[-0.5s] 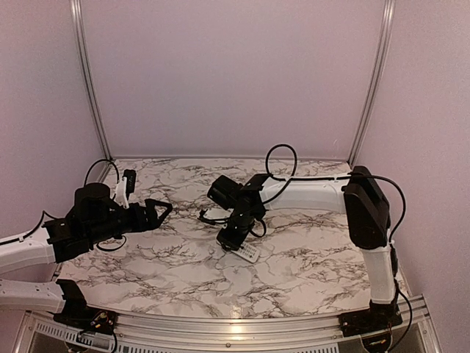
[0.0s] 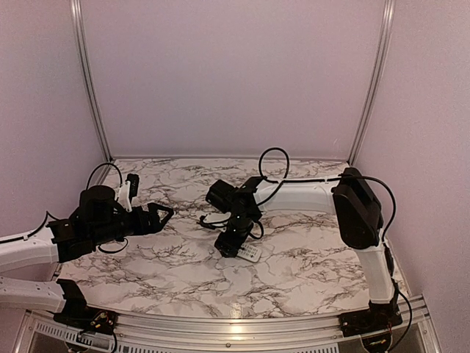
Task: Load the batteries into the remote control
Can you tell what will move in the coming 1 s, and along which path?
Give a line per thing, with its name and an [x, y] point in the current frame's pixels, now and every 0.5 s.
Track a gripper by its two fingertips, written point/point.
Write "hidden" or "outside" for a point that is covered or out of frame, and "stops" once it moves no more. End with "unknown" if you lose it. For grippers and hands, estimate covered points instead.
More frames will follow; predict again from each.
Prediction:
robot's left gripper: [151, 215]/[172, 211] [157, 198]/[181, 194] [171, 195]/[196, 192]
robot's right gripper: [224, 256]/[235, 239] [224, 229]/[241, 210] [279, 200]/[298, 193]

